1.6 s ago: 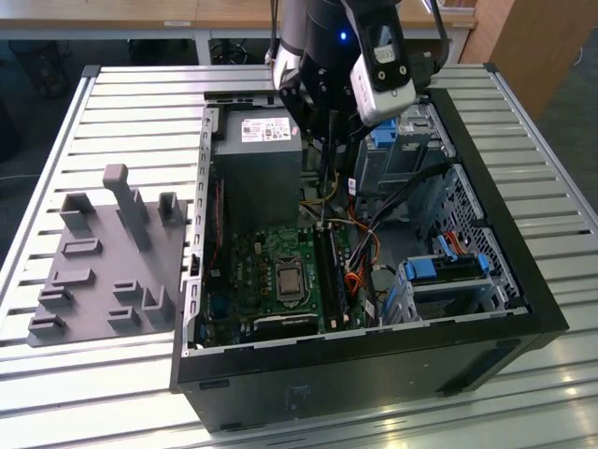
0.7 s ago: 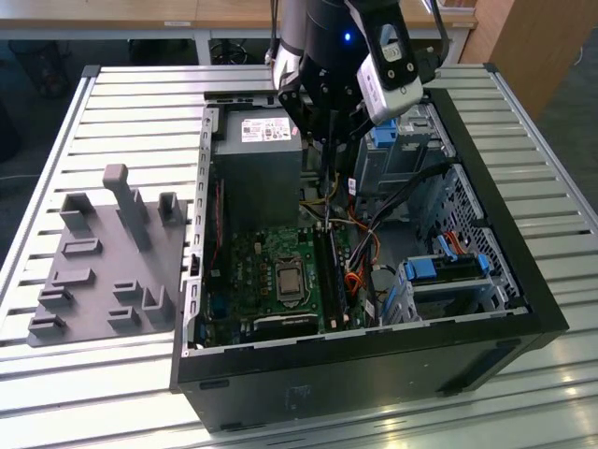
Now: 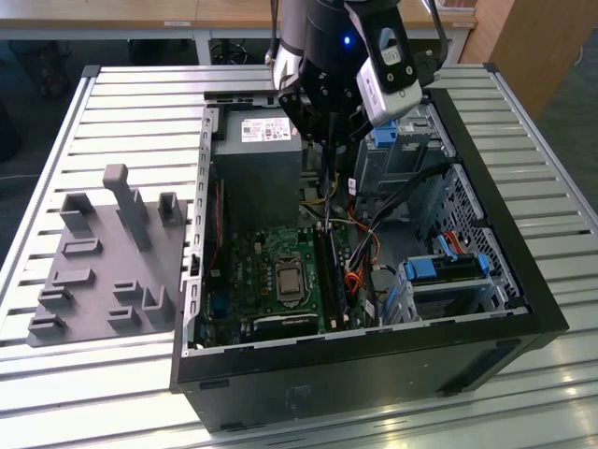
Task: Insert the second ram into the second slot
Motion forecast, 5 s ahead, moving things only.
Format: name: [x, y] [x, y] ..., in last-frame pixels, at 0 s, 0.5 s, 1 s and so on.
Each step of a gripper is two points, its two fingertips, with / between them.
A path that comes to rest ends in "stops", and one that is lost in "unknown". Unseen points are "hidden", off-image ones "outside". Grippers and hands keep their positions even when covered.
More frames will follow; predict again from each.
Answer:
dark RAM stick: [327, 189] [328, 192] [328, 195] [328, 198] [329, 200] [329, 201] [329, 202] [329, 204] stops
black robot gripper: [324, 182]/[332, 182] [324, 186]/[332, 186] [324, 189]/[332, 189] [324, 191]/[332, 191] [325, 194]/[333, 194] [325, 195]/[333, 194] [325, 196]/[333, 195] [325, 197]/[333, 196] stops

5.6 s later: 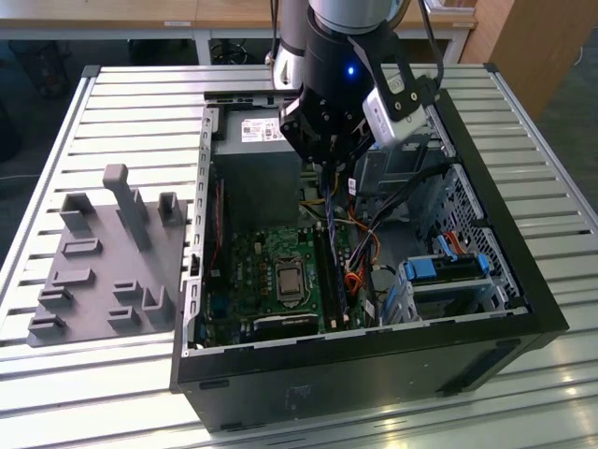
dark RAM stick: [329, 210] [329, 212] [329, 213] [329, 214] [329, 215] [328, 217] [328, 220] [327, 224] [326, 229] stops
black robot gripper: [325, 204]/[333, 203] [325, 205]/[333, 204] [325, 206]/[333, 205] [325, 207]/[333, 206] [325, 209]/[333, 208] [325, 210]/[332, 209] [324, 213]/[331, 212] [323, 218]/[331, 217] [323, 222]/[330, 221] [322, 225]/[329, 224] [322, 227]/[329, 226]

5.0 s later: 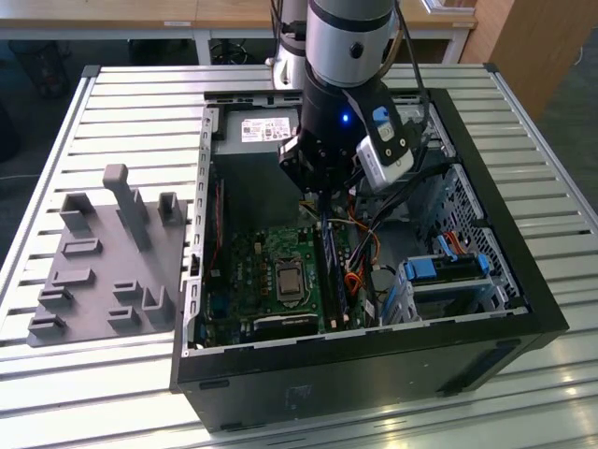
dark RAM stick: [325, 233] [325, 234] [325, 235] [325, 237] [325, 239] [324, 240] [324, 243] stops
black robot gripper: [322, 227]/[329, 226] [322, 229]/[329, 228] [322, 230]/[329, 229] [322, 232]/[328, 232] [321, 234]/[328, 233] [321, 236]/[328, 235] [321, 238]/[327, 237] stops

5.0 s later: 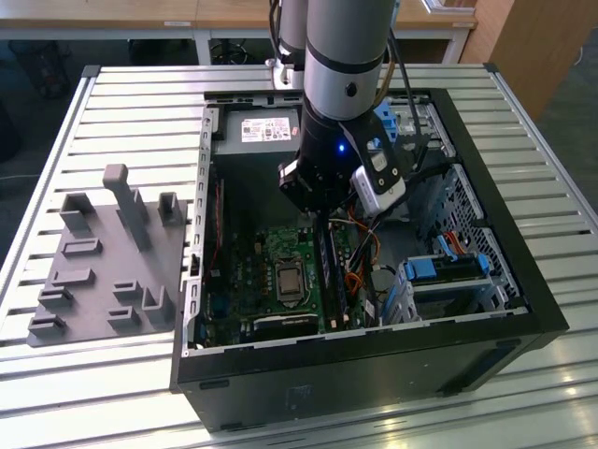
dark RAM stick: [323, 246] [323, 247] [323, 247] [323, 248] [323, 249] [323, 251] [324, 255] [326, 258] [326, 264] [326, 267] [326, 269]
black robot gripper: [320, 241]/[327, 240] [320, 242]/[327, 241] [320, 243]/[327, 242] [320, 243]/[327, 242] [320, 244]/[327, 243] [320, 247]/[327, 246] [322, 250]/[328, 249] [323, 254]/[330, 253] [323, 259]/[330, 258] [323, 262]/[330, 261] [323, 264]/[330, 264]

